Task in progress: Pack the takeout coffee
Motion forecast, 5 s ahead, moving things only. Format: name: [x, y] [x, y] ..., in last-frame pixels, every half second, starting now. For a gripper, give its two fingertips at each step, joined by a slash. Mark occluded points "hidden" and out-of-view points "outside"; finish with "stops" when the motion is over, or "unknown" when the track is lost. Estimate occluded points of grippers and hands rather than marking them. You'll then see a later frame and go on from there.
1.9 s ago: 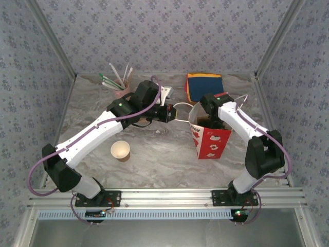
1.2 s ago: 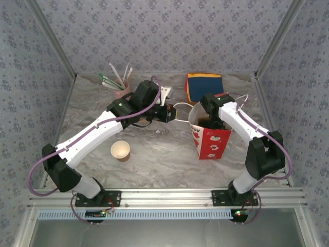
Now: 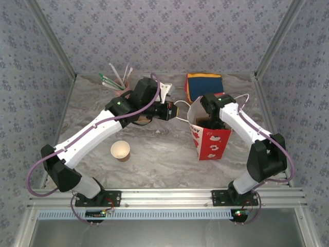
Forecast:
robot's left gripper: [177, 111]/[177, 111] [177, 112]/[177, 112] [179, 112]/[179, 112] [179, 111]/[182, 111] [180, 111]/[184, 112] stops

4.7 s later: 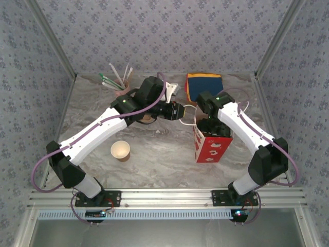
robot's left gripper: [180, 112]/[184, 113] [180, 112]/[184, 112] [180, 111]/[184, 112] [174, 103]/[184, 105] [155, 86]/[166, 87] [123, 81]/[129, 80] [126, 70]/[131, 69] [132, 77]/[137, 78] [130, 77]/[137, 78] [132, 77]/[135, 78] [133, 74]/[133, 74]
robot's right gripper: [203, 136]/[221, 140] [203, 134]/[221, 138] [206, 127]/[221, 130] [210, 113]/[221, 116] [208, 107]/[217, 109] [197, 88]/[207, 89] [193, 84]/[203, 85] [194, 84]/[205, 84] stops

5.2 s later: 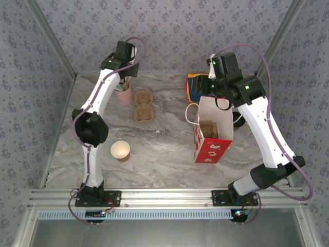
red paper bag: [213, 131] [213, 131] [213, 131] [213, 131] [213, 131] [213, 131] [212, 130] [209, 128] [207, 127] [205, 126] [204, 125]
brown cardboard cup carrier: [208, 131] [208, 131] [208, 131] [208, 131] [208, 131] [208, 131] [208, 131] [205, 129] [203, 128] [201, 127] [200, 127]
green straw: [117, 84] [125, 115] [129, 129] [129, 129] [129, 129] hidden hidden [129, 129] stops
brown straw: [126, 81] [122, 78] [120, 71] [164, 87] [208, 103] [214, 120] hidden hidden hidden hidden hidden
robot's left gripper: [130, 69]/[130, 69] [125, 58]/[125, 58] [131, 52]/[131, 52] [175, 50]/[175, 50] [213, 78]/[213, 78] [214, 97]/[222, 103] [181, 77]/[200, 84] [157, 84]/[176, 86] [155, 87]/[174, 88] stops
robot's right gripper: [195, 84]/[206, 86] [199, 87]/[210, 88] [205, 90]/[216, 92] [226, 88]/[238, 92] [240, 87]/[251, 93] [231, 76]/[241, 83] [213, 72]/[222, 76] [203, 84]/[213, 87] [202, 86]/[212, 89] [197, 89]/[208, 91] [199, 92]/[204, 94]

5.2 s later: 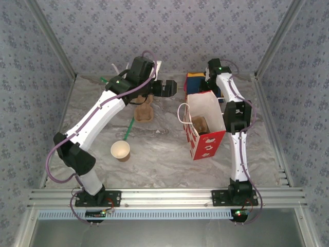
blue napkin: [204, 89] [204, 89] [204, 89] [203, 89] [202, 89] [193, 90] [187, 90] [184, 91] [184, 90] [183, 86] [182, 77]
yellow and red napkin stack: [203, 88] [203, 88] [203, 88] [202, 88] [202, 88] [193, 89] [187, 89] [184, 89] stops
robot's left gripper: [155, 87]/[174, 88] [155, 88]/[173, 89] [150, 85]/[167, 84] [169, 81]/[178, 81] [169, 81]/[179, 81] [168, 82]/[178, 82] [170, 89]/[178, 90] [172, 90]/[182, 93] [174, 94]/[177, 95] [175, 87]/[176, 88] [175, 83]/[175, 83]
robot's right gripper: [201, 93]/[203, 94] [208, 87]/[208, 87] [208, 82]/[213, 84] [217, 79]/[225, 82] [225, 89]/[229, 93] [208, 91]/[211, 94] [205, 93]/[210, 97] [212, 91]/[219, 96] [213, 92]/[219, 98] [213, 92]/[219, 97] [214, 90]/[221, 95]

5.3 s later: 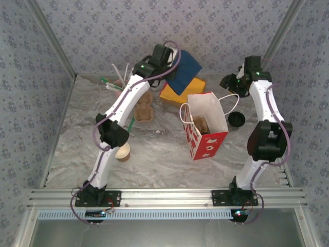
blue napkin: [182, 72] [193, 65] [203, 73] [197, 87] [196, 101] [200, 112] stops
robot's left gripper: [171, 70]/[171, 70] [186, 67]/[186, 67] [197, 82]/[197, 82] [197, 95]/[197, 95] [198, 102]/[209, 109] [194, 92]/[210, 102] [123, 79]/[146, 83] [85, 110]/[106, 106] [78, 124]/[96, 118] [89, 121]/[106, 118] [93, 120]/[111, 118]
robot's right gripper: [222, 86]/[230, 92] [239, 87]/[248, 93] [245, 92]/[254, 99] [242, 95]/[252, 102] [242, 96]/[251, 103] [242, 97]/[257, 107] [249, 104]/[268, 117] [255, 96]/[272, 110] [233, 116]/[251, 122] [222, 118]/[239, 120] [220, 118]/[238, 120]

